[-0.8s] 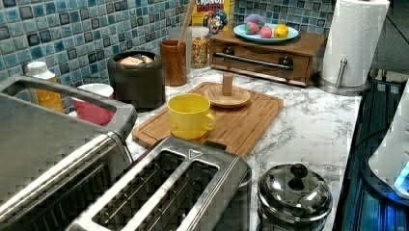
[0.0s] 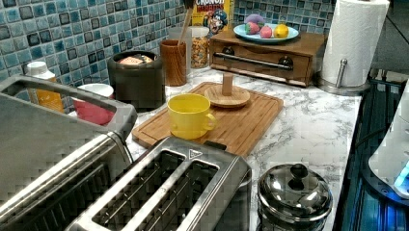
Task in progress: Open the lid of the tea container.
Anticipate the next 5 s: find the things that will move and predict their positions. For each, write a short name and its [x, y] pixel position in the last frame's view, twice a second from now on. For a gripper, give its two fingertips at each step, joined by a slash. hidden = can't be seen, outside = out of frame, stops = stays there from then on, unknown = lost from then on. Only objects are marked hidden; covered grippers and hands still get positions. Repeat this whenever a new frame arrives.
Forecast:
black robot gripper: [191, 9]/[208, 3] [209, 42]/[226, 37] [216, 58]/[242, 52] [216, 65]/[246, 59] [214, 74]/[244, 69] [212, 83]/[242, 79] [213, 93]/[243, 87] [214, 96]/[243, 91] [214, 95]/[236, 92] [218, 94]/[230, 92] [223, 93]/[235, 90]

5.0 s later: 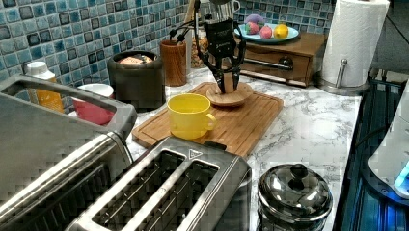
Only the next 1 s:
round wooden lid with block handle: [229, 91] [219, 85] [206, 55]
black robot gripper: [223, 93]/[235, 90] [213, 87]/[225, 83] [200, 57]/[213, 53]

